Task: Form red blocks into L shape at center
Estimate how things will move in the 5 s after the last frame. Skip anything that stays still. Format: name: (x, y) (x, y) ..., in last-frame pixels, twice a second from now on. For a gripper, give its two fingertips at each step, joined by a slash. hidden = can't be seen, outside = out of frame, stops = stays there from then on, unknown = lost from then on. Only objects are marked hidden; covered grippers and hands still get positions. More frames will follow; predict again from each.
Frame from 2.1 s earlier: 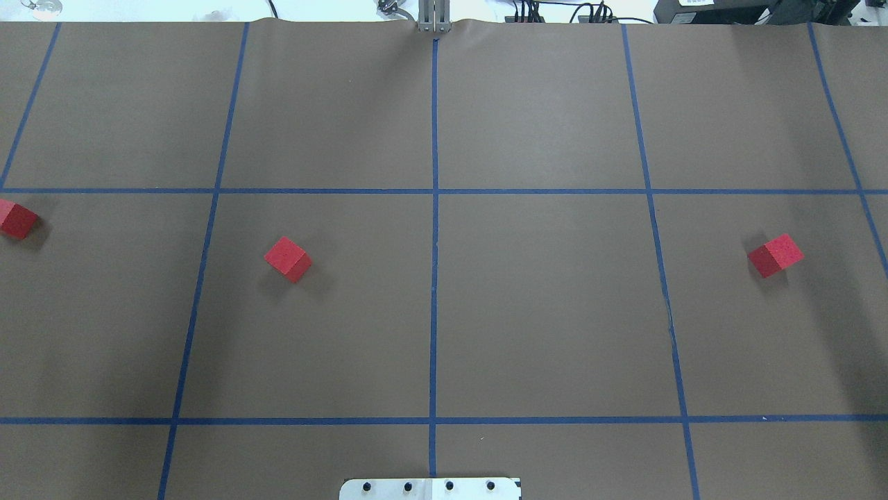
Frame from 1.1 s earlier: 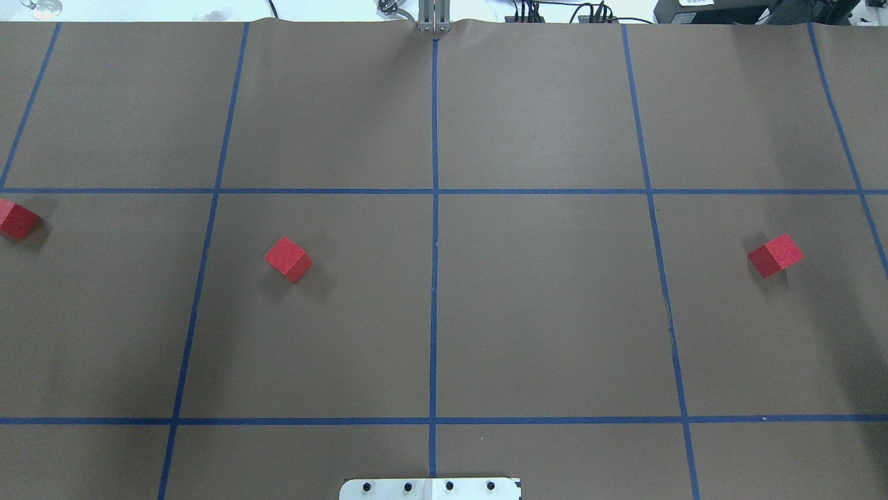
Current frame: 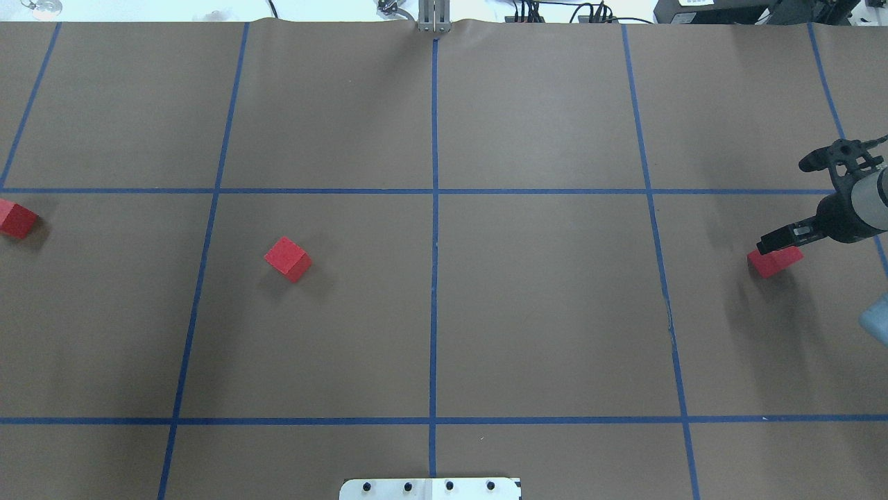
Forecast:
red cube: (776, 256) (768, 253) (721, 240) (651, 230) (507, 227) (423, 246) (416, 261) (424, 267) (429, 271) stops
robot's right gripper: (761, 249)/(806, 237) (754, 248)/(792, 239) (740, 246)/(765, 243) (625, 210)/(652, 214) (486, 210)/(516, 219) (406, 232)/(436, 242) (404, 247)/(433, 256) (413, 252)/(442, 260) (418, 257)/(447, 264) (420, 259)/(449, 266) (411, 253)/(460, 263)

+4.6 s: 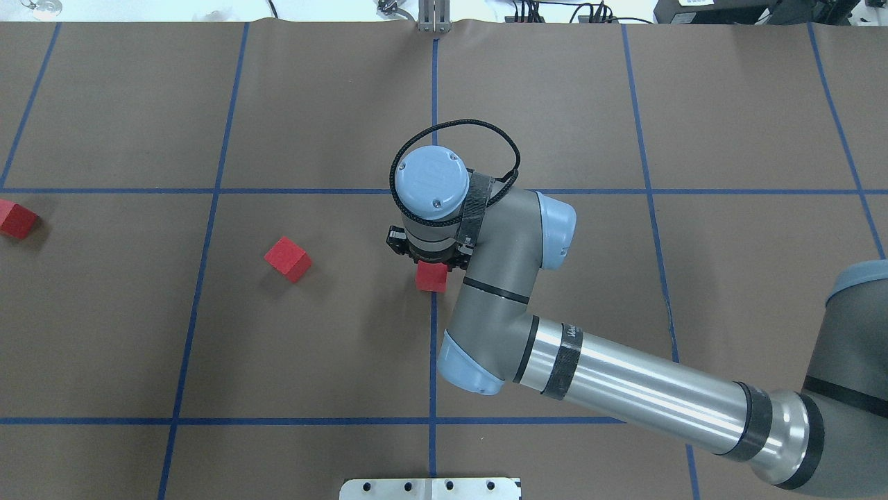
red cube: (287, 258) (287, 258) (287, 258) (287, 258) (287, 258) (287, 258) (287, 258) (335, 240) (393, 214) (427, 217) (432, 226)
robot's left gripper: outside outside outside/(41, 213) (191, 256)/(237, 221) (248, 249)/(287, 211) (260, 268)/(300, 232) (268, 275)/(301, 245) (320, 250)/(345, 232) (381, 214)/(409, 206) (414, 220)/(444, 218) (425, 236)/(454, 236)
robot's right gripper: (420, 259)/(450, 266) (410, 252)/(460, 263) (452, 225)/(507, 238) (514, 211)/(570, 223) (528, 215)/(584, 225) (529, 216)/(585, 225) (531, 216)/(586, 225) (557, 210)/(612, 218) (596, 207)/(652, 210) stops

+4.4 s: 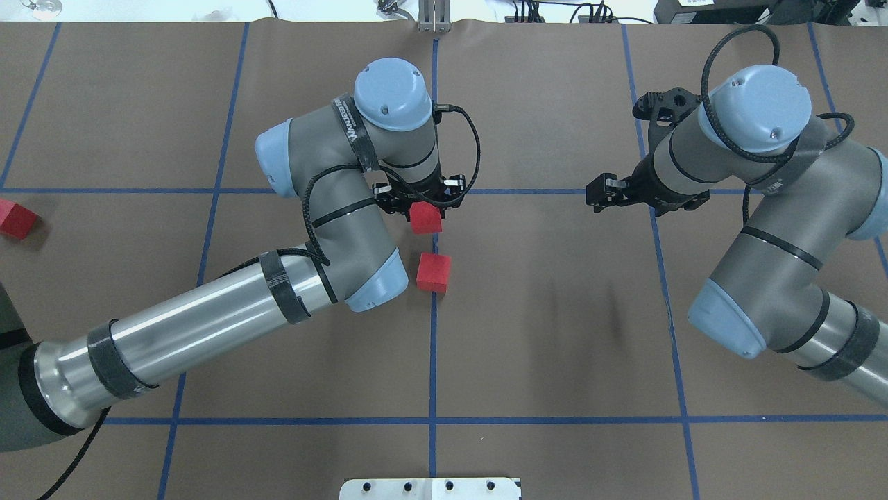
red cube: (426, 215) (431, 224) (436, 234) (441, 243) (439, 247) stops
robot's left gripper: (410, 217)/(439, 214) (424, 235)/(453, 235) (426, 236)/(456, 238) (427, 239)/(456, 242) (425, 241)/(454, 245) (424, 242)/(453, 246) (423, 241)/(452, 245) (421, 241)/(450, 244) (420, 242)/(449, 245) (413, 244)/(455, 248) (405, 231)/(457, 235)

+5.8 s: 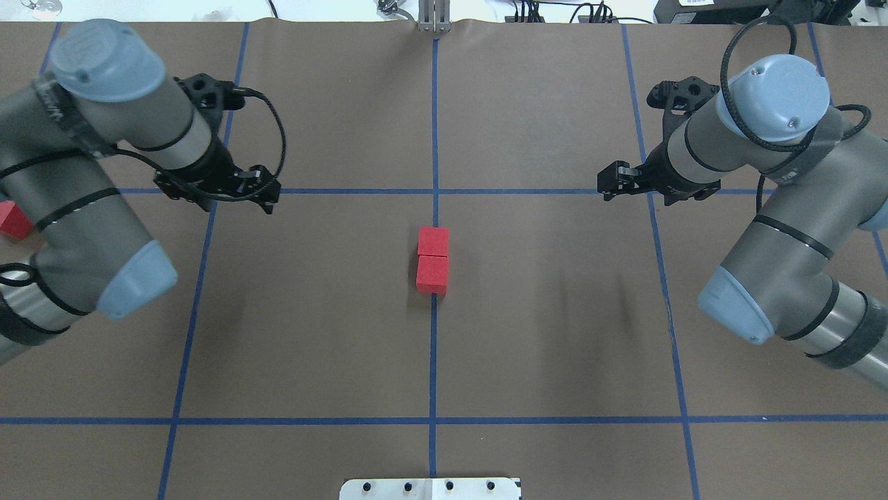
red cube: (15, 219) hidden (15, 219) (15, 219) (15, 219) (15, 219) (13, 217) (19, 211) (35, 189) (149, 210) (296, 245)
robot's left gripper: (205, 205)/(261, 208) (27, 182)/(78, 193) outside/(5, 202) outside outside outside/(7, 214) outside/(9, 213) outside/(20, 206) (3, 177)/(35, 175) (105, 190)/(138, 176) (272, 248)/(298, 226)
robot's right gripper: (609, 195)/(664, 199) (682, 184)/(738, 187) (760, 194)/(816, 193) (777, 204)/(832, 203) (778, 205)/(833, 205) (777, 205)/(832, 204) (777, 205)/(832, 204) (775, 203)/(830, 203) stops

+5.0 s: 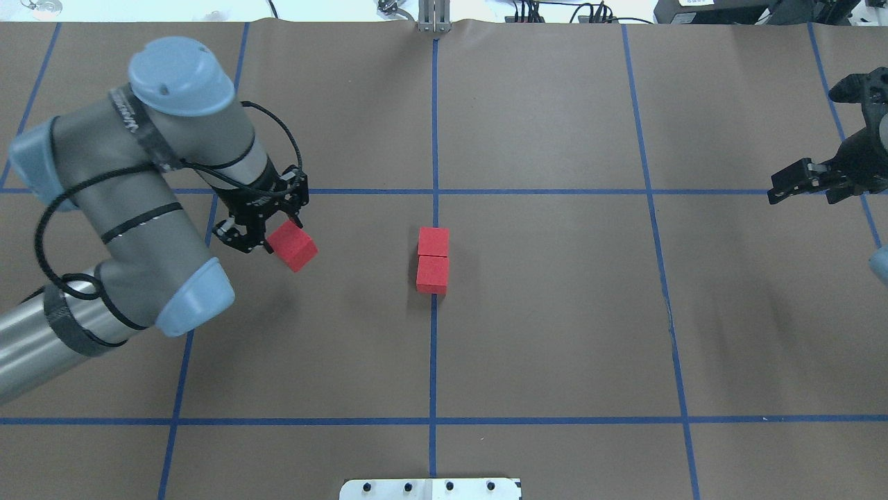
red cube: (291, 246) (359, 237) (385, 225) (399, 232) (400, 238) (402, 241) stops
robot's left gripper: (266, 246)/(292, 225) (344, 244)/(357, 218) (372, 235)/(377, 209) (386, 243)/(389, 217) (389, 249)/(392, 222) (390, 253)/(393, 226) stops

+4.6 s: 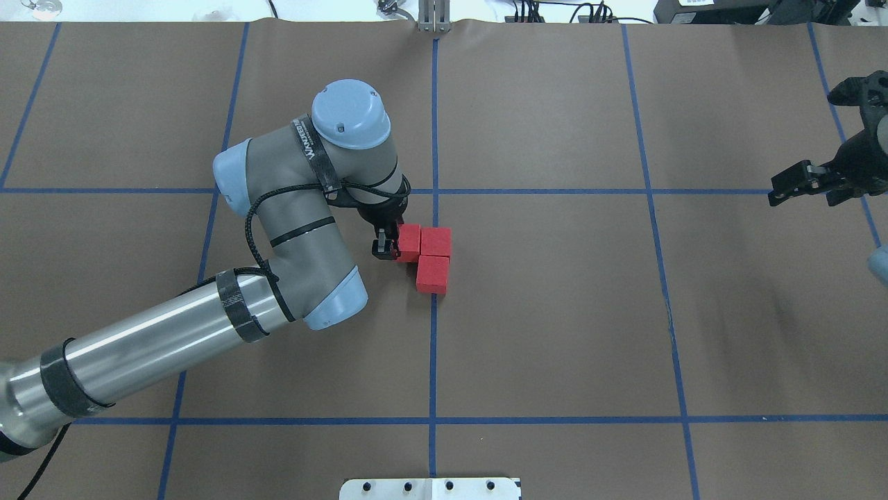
robot's left gripper: (394, 254)/(397, 228) (394, 255)/(398, 227) (393, 261)/(399, 215) (388, 261)/(394, 215) (379, 269)/(386, 223) (373, 275)/(381, 229) (374, 285)/(382, 239) (374, 294)/(383, 248) (374, 301)/(382, 254) (373, 302)/(382, 255) (324, 308)/(344, 259)

